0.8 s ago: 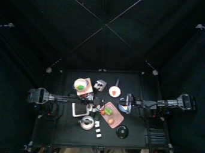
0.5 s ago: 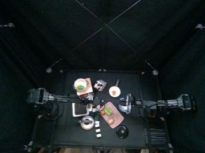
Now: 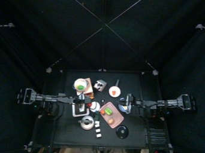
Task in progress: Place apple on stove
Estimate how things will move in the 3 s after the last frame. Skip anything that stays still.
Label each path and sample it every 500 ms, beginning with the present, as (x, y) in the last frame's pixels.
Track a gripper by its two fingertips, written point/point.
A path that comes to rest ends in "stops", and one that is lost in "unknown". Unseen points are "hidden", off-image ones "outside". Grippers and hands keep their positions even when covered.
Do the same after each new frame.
red apple: (89, 105) (80, 107) (80, 107) (81, 108) (83, 108) (83, 109) (82, 110)
left gripper: (91, 102)/(91, 107) (82, 104)/(82, 109) (81, 104)/(81, 110) (83, 105)/(83, 110) (84, 104)/(83, 111) (82, 103)/(82, 113) (80, 103)/(79, 113)

